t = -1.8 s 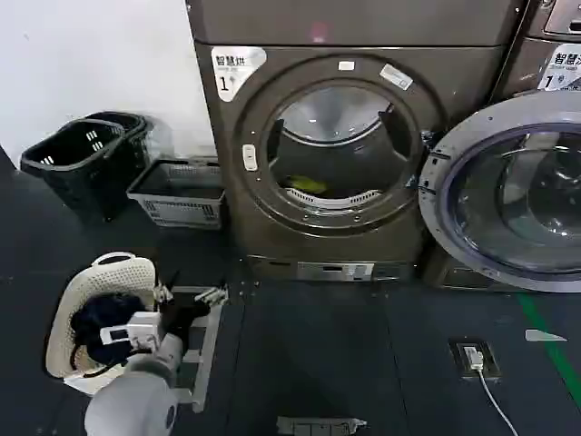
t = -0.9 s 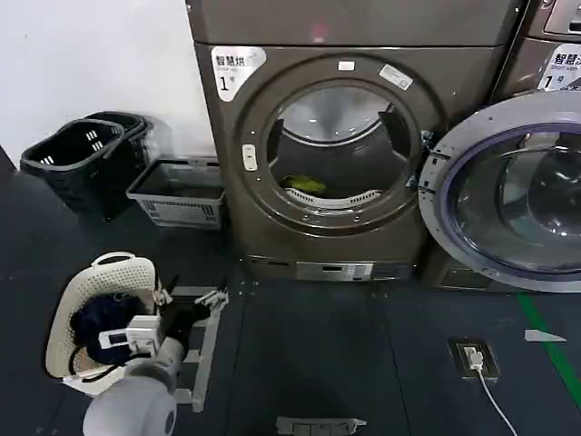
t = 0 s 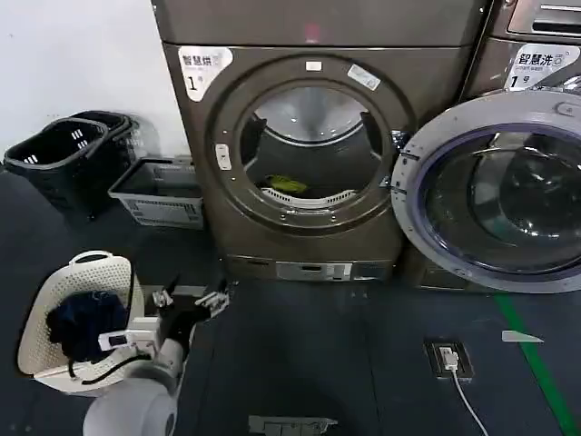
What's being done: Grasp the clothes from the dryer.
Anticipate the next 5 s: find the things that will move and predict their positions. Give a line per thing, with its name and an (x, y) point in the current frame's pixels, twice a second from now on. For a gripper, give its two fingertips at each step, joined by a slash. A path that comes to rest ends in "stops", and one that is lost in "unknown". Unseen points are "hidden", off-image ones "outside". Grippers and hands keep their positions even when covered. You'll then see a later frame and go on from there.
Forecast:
yellow-green cloth: (283, 185) (269, 185) (258, 185) (246, 184) (237, 185) (236, 191) (235, 197) (232, 208) (228, 221) (225, 234) (220, 249)

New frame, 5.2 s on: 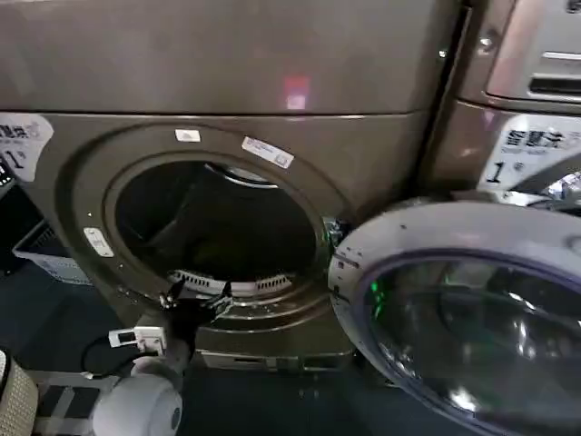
yellow-green cloth: (218, 254) (214, 270) (214, 280) (214, 288) (214, 288) (214, 288) (218, 289) (226, 292) (234, 294) (240, 278) (244, 249)
left gripper: (184, 279)/(229, 281) (184, 280)/(229, 282) (184, 271)/(226, 274) (186, 259)/(225, 264) (197, 246)/(226, 259) (198, 260)/(216, 275) (193, 274)/(209, 285) (198, 282)/(212, 290) (203, 289)/(216, 294) (214, 273)/(224, 277) (228, 242)/(237, 245)

